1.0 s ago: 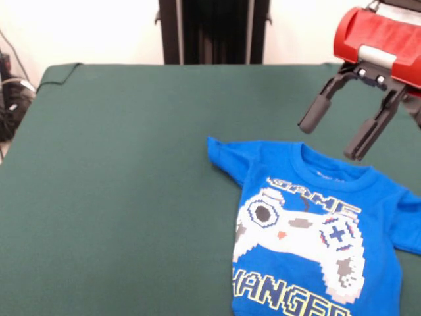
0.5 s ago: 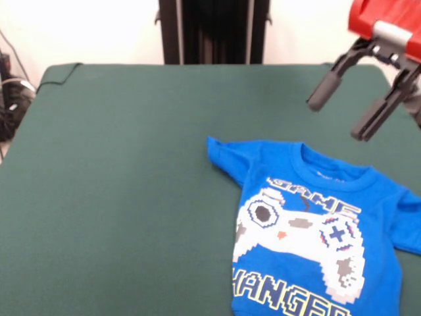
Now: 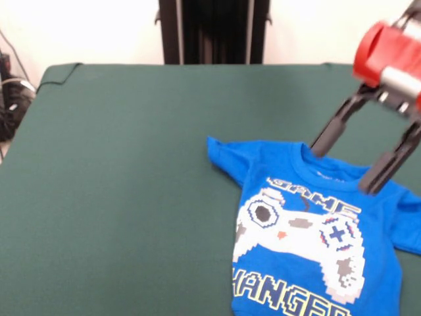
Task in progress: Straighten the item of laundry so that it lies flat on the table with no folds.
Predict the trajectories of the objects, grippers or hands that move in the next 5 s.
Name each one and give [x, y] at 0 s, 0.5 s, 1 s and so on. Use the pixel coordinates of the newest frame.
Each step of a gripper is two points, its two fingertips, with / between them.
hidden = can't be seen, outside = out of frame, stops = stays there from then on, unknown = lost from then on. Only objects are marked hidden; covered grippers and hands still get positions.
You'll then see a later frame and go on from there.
blue printed T-shirt: [317, 229] [317, 229] [317, 229] [316, 228] [316, 228] [316, 228] [317, 228] [319, 226] [319, 223] [318, 215] [318, 213]
gripper: [350, 192]/[315, 165] [280, 259]/[258, 229] [258, 255]/[245, 229] [269, 231]/[258, 206] [272, 203]/[261, 178] [292, 202]/[279, 178] [308, 209]/[294, 186] [311, 206]/[298, 185] [308, 192]/[297, 171] [308, 182]/[298, 161] [309, 184]/[297, 165]

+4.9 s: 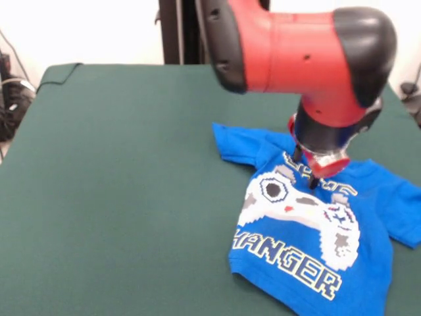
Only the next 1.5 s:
blue printed T-shirt: [318, 213] [318, 213] [321, 207] [337, 188]
gripper: [309, 183]/[298, 163] [310, 184]/[295, 166] [317, 180]/[299, 166] [343, 162]/[324, 150]

